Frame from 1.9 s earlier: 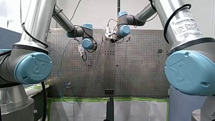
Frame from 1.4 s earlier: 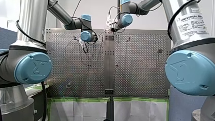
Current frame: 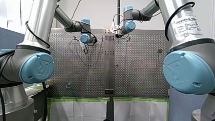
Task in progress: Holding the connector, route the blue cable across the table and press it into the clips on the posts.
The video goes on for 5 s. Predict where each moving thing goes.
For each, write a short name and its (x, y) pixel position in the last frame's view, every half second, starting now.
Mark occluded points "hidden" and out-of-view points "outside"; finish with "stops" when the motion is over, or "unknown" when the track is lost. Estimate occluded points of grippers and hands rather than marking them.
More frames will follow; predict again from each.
robot's left gripper: (96, 39) (96, 44) (97, 45) (97, 43) (101, 35) (105, 33) (110, 35) (112, 38) (112, 41) (114, 44) (112, 45)
robot's right gripper: (117, 35) (119, 36) (120, 36) (121, 37) stops

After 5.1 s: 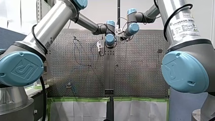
blue cable with connector: (85, 63) (86, 63) (86, 63) (87, 63) (88, 64) (89, 64) (89, 64) stops
robot's left gripper: (111, 45) (110, 41) (108, 45) (109, 53) (109, 61) (110, 69) (111, 69) (113, 69) (115, 64) (117, 68) (117, 67)
robot's right gripper: (122, 38) (122, 44) (123, 49) (125, 54) (127, 57) (126, 61) (129, 67) (129, 65) (131, 64) (132, 65) (134, 65)

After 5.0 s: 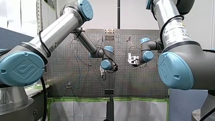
robot's left gripper: (117, 67) (112, 67) (104, 68) (108, 66) (113, 65) (119, 63) (125, 61) (126, 67) (127, 64) (128, 67) (128, 64)
robot's right gripper: (134, 65) (133, 64) (134, 63) (134, 62) (134, 62) (135, 62) (137, 61) stops

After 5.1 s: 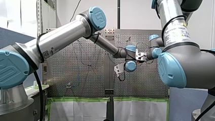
blue cable with connector: (93, 62) (93, 62) (93, 62) (93, 61) (93, 61) (93, 59) (94, 58) stops
robot's left gripper: (127, 65) (126, 63) (127, 63) (127, 63) (125, 58) (124, 49) (125, 47) (125, 45) (123, 42) stops
robot's right gripper: (138, 60) (138, 60) (137, 60) (137, 58) (137, 53) (137, 41) (137, 37) (137, 36) (136, 35) (137, 35) (140, 35)

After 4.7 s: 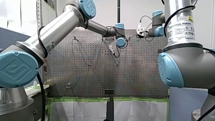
robot's left gripper: (122, 42) (124, 42) (124, 44) (126, 38) (120, 32) (118, 31) (120, 38) (119, 44) (113, 56) (109, 69) (105, 82)

